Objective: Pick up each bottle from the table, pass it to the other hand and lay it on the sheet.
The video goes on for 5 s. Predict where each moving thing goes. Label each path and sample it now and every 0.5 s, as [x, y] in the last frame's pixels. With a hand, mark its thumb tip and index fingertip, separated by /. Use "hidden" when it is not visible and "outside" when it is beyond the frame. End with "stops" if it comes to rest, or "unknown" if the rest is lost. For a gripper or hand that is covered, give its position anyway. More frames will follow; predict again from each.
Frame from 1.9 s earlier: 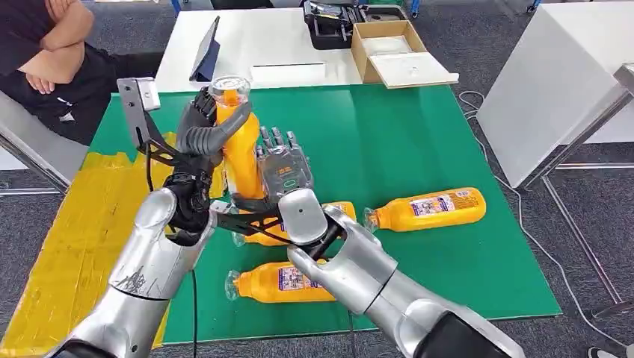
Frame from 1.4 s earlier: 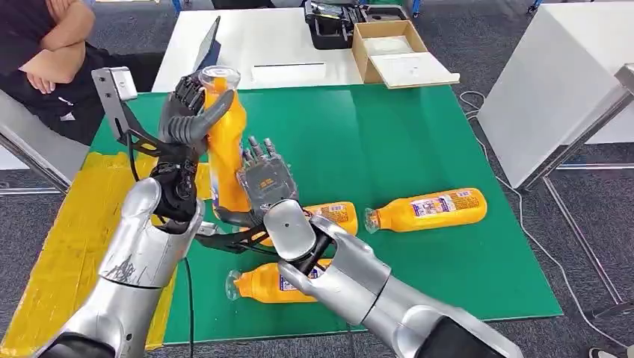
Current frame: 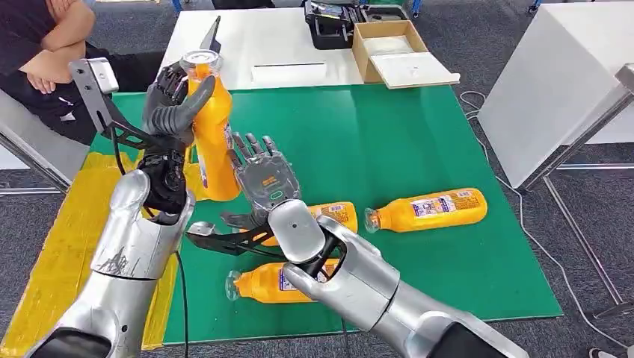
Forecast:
orange detergent bottle: [211, 130] [169, 134] [140, 149] [126, 169] [141, 179] [181, 184] [222, 189] [226, 175] [220, 156] [178, 81] [172, 68]
left robot hand: [212, 79]/[184, 62] [150, 83]/[121, 74] [113, 101]/[83, 96] [103, 126]/[72, 122] [134, 146]/[99, 133] [168, 175]/[133, 147] [202, 204]/[167, 162] [134, 217]/[123, 168] [40, 226]/[59, 171] [2, 238]/[37, 180] [12, 240]/[46, 184]
right robot hand: [223, 216]/[229, 151] [234, 210]/[246, 146] [279, 195]/[299, 128] [341, 178]/[373, 105] [378, 177]/[417, 108] [380, 203]/[414, 135] [382, 228]/[411, 161] [393, 241]/[422, 173] [407, 251]/[437, 182] [435, 256]/[467, 192] [487, 265]/[469, 209]
human hand on the left: [67, 2]/[55, 1] [67, 2]/[55, 1] [67, 2]/[55, 1] [68, 2]/[56, 1] [70, 5]/[58, 4] [74, 19]/[63, 17] [78, 34]/[68, 31] [117, 69]/[113, 76] [165, 109]/[167, 128] [153, 81]/[174, 106] [163, 83]/[183, 106]
human hand on the right: [48, 79]/[52, 90] [48, 79]/[52, 90] [47, 79]/[52, 90] [47, 79]/[52, 90] [48, 75]/[51, 86] [45, 54]/[41, 67] [42, 34]/[30, 48] [73, 40]/[71, 53] [111, 52]/[126, 65] [130, 59]/[147, 68] [129, 59]/[147, 67]

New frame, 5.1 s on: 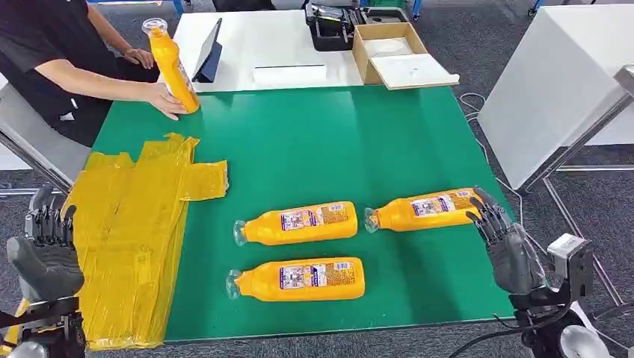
left robot hand: [14, 240]/[48, 185] [19, 238]/[52, 186] [41, 217]/[76, 168] [63, 196]/[100, 149] [83, 176]/[121, 132] [90, 174]/[125, 130] [93, 169]/[127, 127] [98, 160]/[135, 121] [107, 160]/[142, 125] stops
right robot hand: [498, 267]/[468, 213] [503, 259]/[466, 205] [498, 252]/[473, 196] [493, 244]/[480, 187] [492, 253]/[479, 196] [465, 236]/[461, 179] [443, 222]/[439, 167] [426, 244]/[423, 196] [421, 237]/[416, 192] [428, 240]/[424, 197] [432, 242]/[429, 198]
human hand on the left: [168, 87]/[186, 110] [137, 56]/[145, 65] [115, 36]/[115, 41] [93, 15]/[85, 16] [78, 3]/[66, 1] stops
human hand on the right: [129, 58]/[147, 67] [132, 59]/[149, 68] [102, 67]/[115, 77] [73, 74]/[81, 85] [54, 79]/[59, 90] stops

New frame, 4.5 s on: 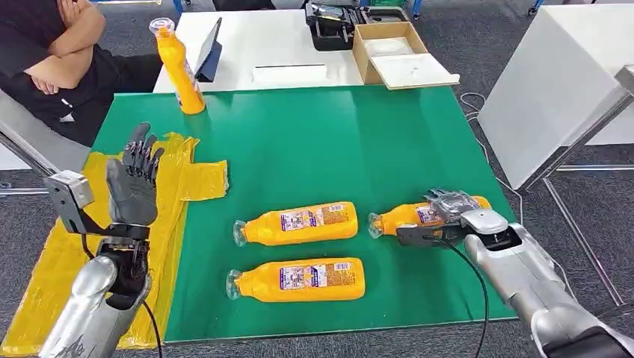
orange detergent bottle: [432, 217] [436, 219] [441, 221] [445, 225] [446, 222] [444, 218] [442, 218] [441, 219] [443, 222] stops
left robot hand: [113, 160]/[147, 124] [110, 164]/[143, 127] [106, 167]/[140, 130] [104, 167]/[138, 130] [100, 166]/[133, 128] [94, 162]/[126, 125] [88, 158]/[120, 120] [86, 155]/[119, 117] [84, 153]/[117, 116] [82, 153]/[113, 117] [87, 150]/[118, 117]
right robot hand: [428, 240]/[424, 197] [432, 242]/[429, 198] [437, 244]/[433, 199] [442, 247]/[438, 203] [444, 243]/[441, 202] [443, 239]/[440, 197] [441, 239]/[436, 195] [452, 248]/[444, 199] [465, 257]/[455, 204] [469, 257]/[459, 208] [466, 255]/[459, 210]

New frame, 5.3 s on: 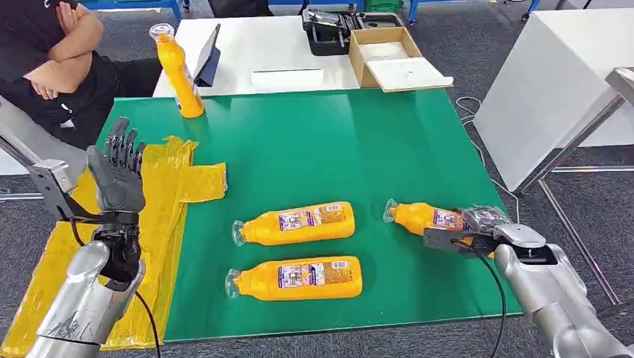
orange detergent bottle: [442, 223] [384, 162] [371, 136] [362, 122] [325, 117] [289, 126] [260, 133] [250, 121] [239, 115] [225, 116] [215, 117]
left robot hand: [92, 147]/[124, 118] [120, 152]/[153, 127] [184, 166]/[179, 133] [236, 181]/[201, 132] [251, 176]/[209, 121] [254, 172]/[211, 115] [257, 175]/[210, 112] [260, 161]/[212, 107] [260, 152]/[213, 105] [253, 148]/[211, 106] [248, 145]/[209, 106]
right robot hand: [463, 253]/[457, 209] [401, 203]/[399, 146] [369, 182]/[390, 126] [335, 178]/[380, 137] [306, 167]/[343, 129] [281, 177]/[313, 134] [258, 188]/[287, 141] [258, 179]/[279, 124] [253, 175]/[269, 114] [242, 178]/[256, 114] [236, 179]/[246, 113]

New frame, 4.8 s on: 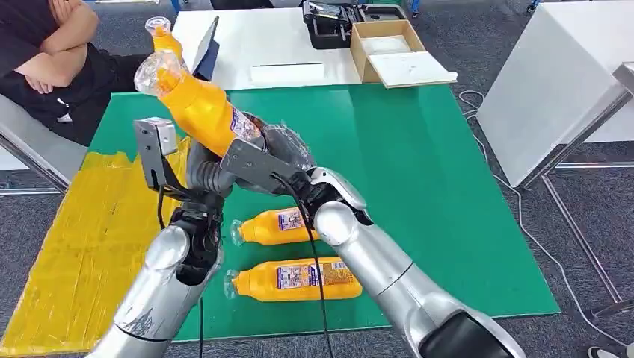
orange detergent bottle: [216, 118] [215, 116] [213, 114] [212, 113] [213, 113] [213, 114] [211, 113] [205, 110] [171, 117] [117, 132] [126, 163]
left robot hand: [249, 146]/[209, 107] [247, 144]/[210, 104] [246, 141]/[210, 102] [245, 138]/[211, 100] [246, 137]/[214, 99] [249, 133]/[217, 98] [250, 125]/[215, 96] [244, 121]/[209, 93] [208, 129]/[164, 99] [152, 144]/[93, 110] [150, 179]/[108, 140]
right robot hand: [236, 180]/[248, 115] [235, 179]/[245, 111] [234, 177]/[242, 107] [234, 176]/[239, 104] [233, 177]/[238, 104] [230, 180]/[241, 109] [230, 185]/[248, 120] [238, 189]/[253, 130] [284, 192]/[296, 141] [356, 193]/[364, 153] [376, 219]/[374, 172]

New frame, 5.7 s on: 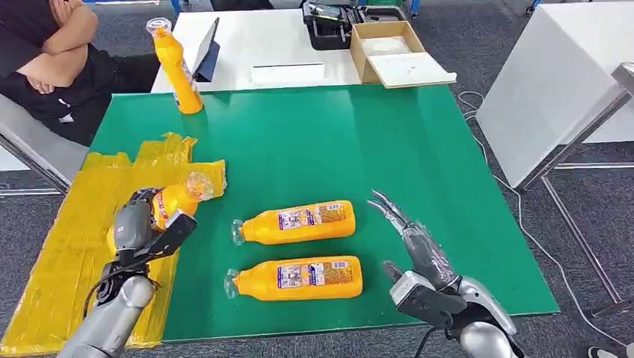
orange detergent bottle: [161, 213] [164, 218] [178, 221] [178, 221] [164, 217] [140, 212] [33, 165] [74, 125] [157, 90] stops
orange detergent bottle: [298, 225] [295, 222] [295, 222] [295, 222] [295, 222] [295, 222] [295, 222] [293, 220] [290, 218] stops
orange detergent bottle: [295, 279] [295, 279] [295, 279] [295, 279] [295, 279] [295, 279] [292, 275] [288, 272] [284, 270] [275, 273] [259, 280]
left robot hand: [166, 233]/[158, 189] [168, 236]/[161, 191] [181, 237]/[157, 191] [122, 217]/[103, 185] [57, 221]/[52, 189] [11, 251]/[19, 205] [23, 237]/[36, 189] [37, 221]/[52, 175] [50, 206]/[64, 163] [53, 194]/[68, 155] [52, 183]/[65, 149]
right robot hand: [386, 263]/[368, 202] [378, 276]/[359, 213] [372, 279]/[350, 218] [367, 282]/[349, 222] [361, 297]/[349, 237] [351, 317]/[345, 256] [334, 292]/[335, 236] [325, 283]/[327, 230] [319, 281]/[320, 230] [309, 287]/[308, 241] [299, 292]/[290, 250]
human hand on the left: [71, 3]/[59, 1] [71, 4]/[59, 1] [71, 4]/[59, 1] [82, 35]/[85, 42] [92, 103]/[99, 119] [101, 179]/[97, 203] [52, 153]/[52, 182] [89, 126]/[98, 155] [151, 106]/[167, 133] [149, 105]/[162, 133] [99, 8]/[112, 9]
human hand on the right: [48, 82]/[52, 93] [49, 84]/[54, 95] [49, 84]/[54, 95] [55, 55]/[51, 68] [77, 45]/[76, 58] [110, 61]/[123, 71] [116, 63]/[130, 72] [115, 62]/[129, 71] [114, 62]/[129, 71] [114, 62]/[129, 71] [117, 65]/[131, 77]

